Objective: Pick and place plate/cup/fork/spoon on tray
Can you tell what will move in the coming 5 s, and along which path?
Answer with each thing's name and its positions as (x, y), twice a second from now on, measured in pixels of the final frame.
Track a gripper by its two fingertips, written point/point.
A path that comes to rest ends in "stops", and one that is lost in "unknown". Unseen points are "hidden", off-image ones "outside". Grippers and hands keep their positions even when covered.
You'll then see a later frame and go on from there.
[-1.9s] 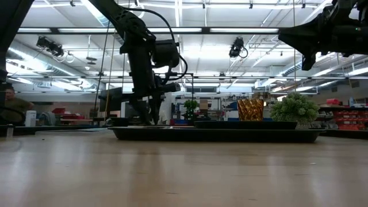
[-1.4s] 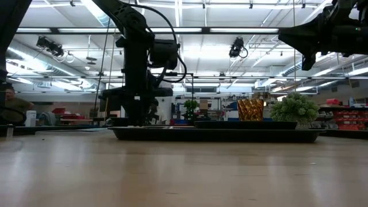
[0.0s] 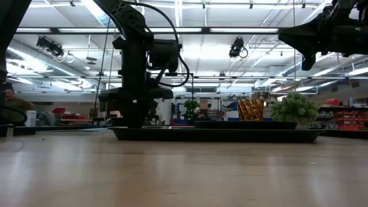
left gripper: (134, 131)/(139, 129) (167, 116)/(171, 114) (200, 101)/(203, 98) (230, 75)/(233, 71) (255, 30)/(258, 25) outside outside (53, 3)/(57, 1) outside outside (53, 23)/(56, 19)

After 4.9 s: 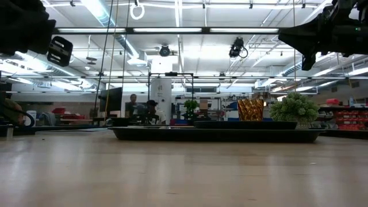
left gripper: (53, 24)/(56, 21) (56, 17)/(59, 14) stops
right gripper: (279, 37)/(279, 30) (279, 37)/(279, 30) (279, 37)/(279, 30) (279, 37)/(279, 30) (279, 37)/(279, 30) (278, 44)/(279, 38) (277, 51)/(279, 46) stops

